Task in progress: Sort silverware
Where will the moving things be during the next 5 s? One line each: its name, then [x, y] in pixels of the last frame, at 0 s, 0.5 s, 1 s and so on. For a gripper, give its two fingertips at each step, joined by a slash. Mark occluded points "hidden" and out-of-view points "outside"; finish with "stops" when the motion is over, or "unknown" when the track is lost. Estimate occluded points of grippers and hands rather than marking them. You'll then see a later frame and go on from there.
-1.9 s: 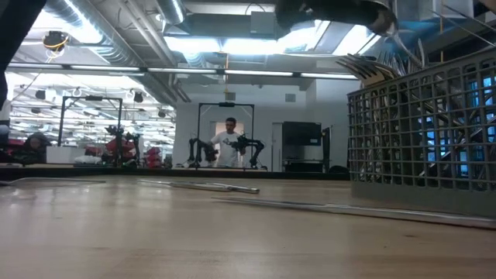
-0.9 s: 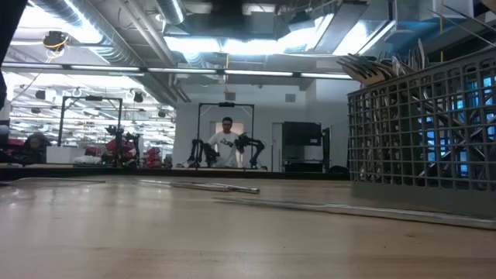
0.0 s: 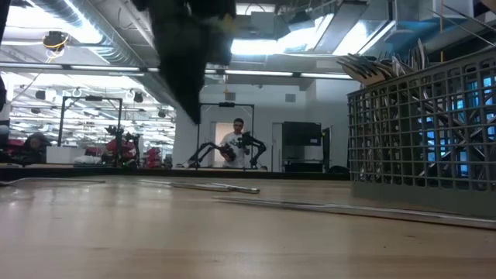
silver table knife: [188, 184] [188, 184] [188, 184] [188, 184] [191, 185] [192, 185] [177, 170] [170, 91] [167, 34] hidden hidden
silver table knife: [206, 187] [206, 187] [206, 187] [206, 187] [212, 187] [220, 186] stops
robot's left gripper: [200, 122]/[200, 121] [178, 161]/[172, 162] [181, 172]/[174, 172] [186, 179]/[179, 180] [180, 196]/[174, 197] [177, 195]/[175, 195] [175, 180]/[174, 178] [161, 97]/[162, 91] outside outside outside

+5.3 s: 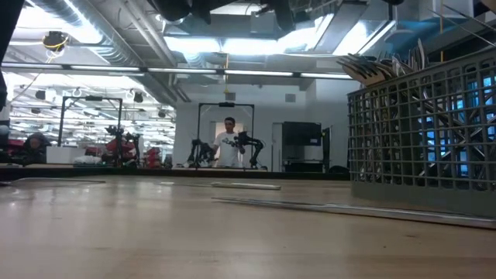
silver table knife: hidden hidden [331, 2] [336, 4] [340, 4] [343, 4] [353, 4] hidden hidden hidden hidden
robot's right gripper: outside outside outside outside [340, 1]/[326, 4] [349, 18]/[333, 22] [353, 21]/[351, 22] [369, 19]/[367, 21] [375, 0]/[371, 4] outside outside

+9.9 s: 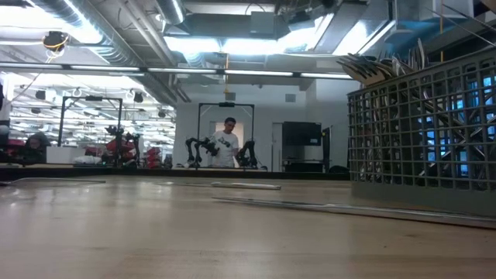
robot's left gripper: outside outside outside outside outside outside [263, 48]/[263, 46] [214, 104]/[214, 104] [244, 120]/[244, 120] [238, 122]/[238, 121] [239, 122]/[238, 122]
robot's right gripper: outside outside outside outside outside outside outside outside outside [372, 0]/[368, 37] [359, 40]/[371, 75]

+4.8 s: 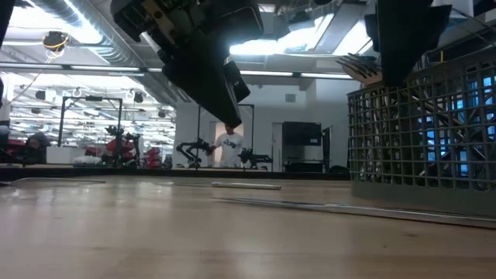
silver table knife: [357, 210] [357, 210] [357, 210] [357, 210] [357, 208] [352, 199] [347, 199] [341, 201] stops
robot's left gripper: [238, 122]/[238, 122] [237, 124]/[237, 124] [255, 118]/[252, 116] [284, 186]/[266, 194] [286, 210]/[275, 216] [278, 212]/[278, 212] [279, 208]/[278, 207] [278, 212]/[274, 211] [274, 198]/[268, 193] [268, 209]/[259, 215] [260, 210]/[260, 210]
robot's right gripper: [384, 60]/[388, 87] outside/[304, 20] outside outside outside outside outside stops

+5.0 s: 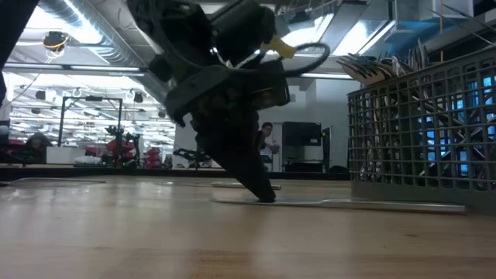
silver table knife: [339, 204] [304, 205] [251, 212] [244, 212] [244, 212] [244, 212] [244, 212] [249, 213] [253, 214] stops
robot's left gripper: [260, 210]/[260, 210] [224, 218]/[224, 218] [142, 230]/[142, 229] [141, 226]/[140, 225] [144, 225]/[144, 225] [146, 225]/[145, 225] [147, 225]/[146, 224] [147, 225]/[146, 224] [147, 225]/[146, 224] [167, 209]/[166, 208] [173, 208]/[172, 208]
robot's right gripper: outside outside outside outside/[347, 8] [368, 28]/[389, 83] [372, 110]/[389, 136] [303, 166]/[321, 169] [288, 175]/[313, 182] [299, 210]/[315, 204] [315, 223]/[328, 218] [322, 227]/[346, 226]

